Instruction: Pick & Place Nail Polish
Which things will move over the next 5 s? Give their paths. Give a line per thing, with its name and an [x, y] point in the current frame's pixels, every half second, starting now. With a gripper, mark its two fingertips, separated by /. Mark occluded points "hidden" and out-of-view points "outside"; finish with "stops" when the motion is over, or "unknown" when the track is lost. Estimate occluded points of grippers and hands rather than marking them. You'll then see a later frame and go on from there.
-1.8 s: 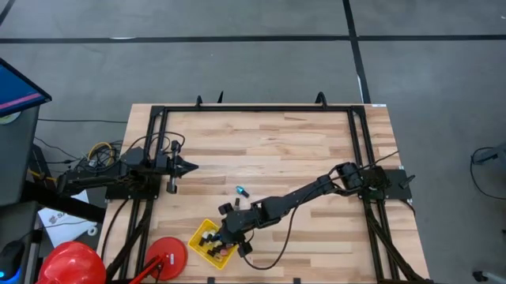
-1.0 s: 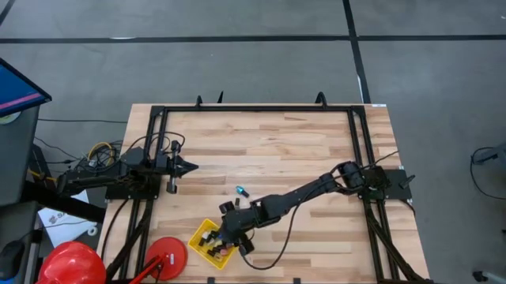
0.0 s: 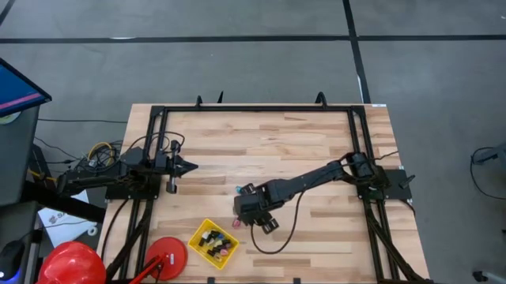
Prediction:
robot's right gripper: [255, 218]/[249, 209] [252, 214]/[246, 206] [252, 214]/[246, 206] [255, 213]/[250, 205] [253, 208]/[252, 206] [253, 209]/[253, 209] [253, 213]/[250, 205] [253, 215]/[250, 206] [254, 212]/[254, 210] [262, 214]/[261, 211] [255, 213]/[254, 210]

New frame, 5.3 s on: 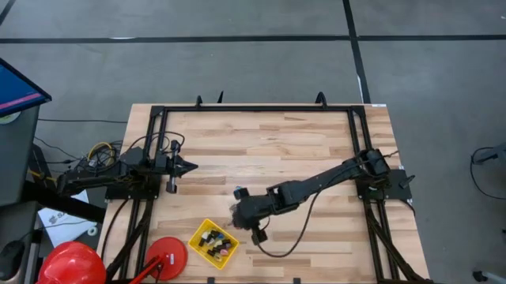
robot's right gripper: [235, 224]/[234, 222] [219, 238]/[218, 235] [219, 247]/[218, 244] [224, 250]/[222, 247] [227, 248]/[225, 244] [229, 248]/[225, 239] [254, 216]/[252, 206] [246, 218]/[242, 207] [243, 212]/[238, 201] [240, 209]/[236, 200] [240, 208]/[239, 203]

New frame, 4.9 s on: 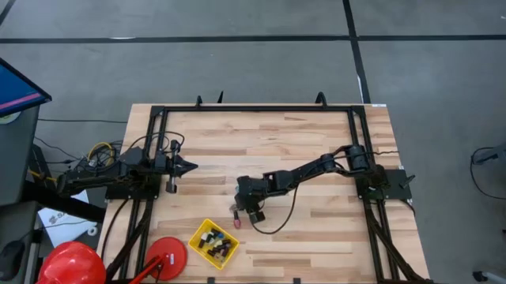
taupe nail polish bottle: [236, 206] [232, 203] [227, 200] [218, 212] [206, 234] [204, 239] [202, 245] [203, 247] [206, 246] stops
robot's right gripper: [240, 209]/[238, 203] [240, 206]/[239, 204] [234, 198]/[233, 195] [217, 212]/[216, 209] [208, 234]/[207, 230] [213, 236]/[213, 232] [207, 249]/[208, 246] [207, 248]/[208, 244] [209, 249]/[211, 246] [210, 252]/[211, 248] [208, 256]/[210, 248]

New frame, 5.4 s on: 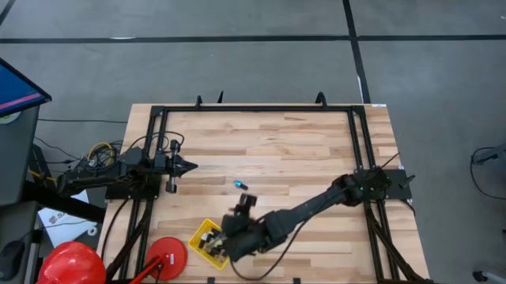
teal nail polish bottle: [240, 185] [240, 185] [240, 185] [240, 185] [240, 185] [240, 185] [240, 185] [239, 185] [237, 185] [233, 191] [227, 208]
robot's right gripper: [224, 223]/[227, 212] [257, 202]/[261, 191] [246, 204]/[249, 194] [254, 189]/[256, 178] [266, 178]/[269, 168] [248, 183]/[252, 171] [241, 189]/[244, 177] [242, 187]/[244, 182] [241, 186]/[241, 184] [235, 192]/[235, 190] [223, 222]/[223, 219]

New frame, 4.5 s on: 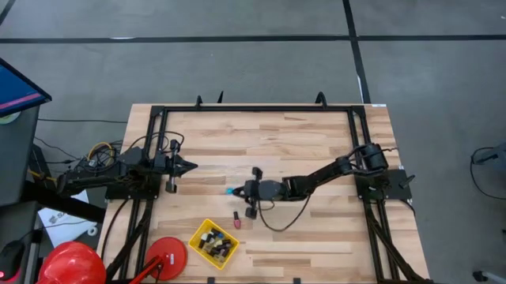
teal nail polish bottle: [233, 191] [227, 208] [221, 225] [213, 237] [206, 246] stops
robot's right gripper: [235, 192]/[235, 190] [223, 222]/[223, 219] [224, 227]/[224, 224] [212, 239]/[212, 236] [207, 246]/[208, 243] [208, 246]/[209, 243] [209, 249]/[211, 246] [209, 252]/[211, 245] [224, 248]/[225, 236] [270, 216]/[273, 206] [259, 214]/[263, 204]

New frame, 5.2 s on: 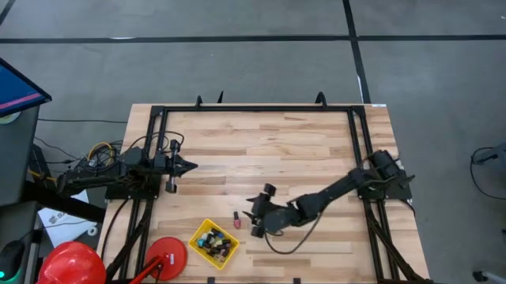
pink nail polish bottle: [236, 220] [236, 220] [238, 220] hidden hidden [269, 217] [269, 216] [269, 216] [268, 216] [269, 217] [245, 219]
robot's right gripper: [244, 210]/[248, 200] [229, 212]/[232, 202] [236, 214]/[239, 204] [249, 215]/[252, 206] [255, 219]/[259, 212] [264, 220]/[268, 212] [268, 220]/[274, 211] [262, 220]/[270, 210] [266, 219]/[272, 212] [267, 218]/[271, 213] [247, 216]/[251, 210]

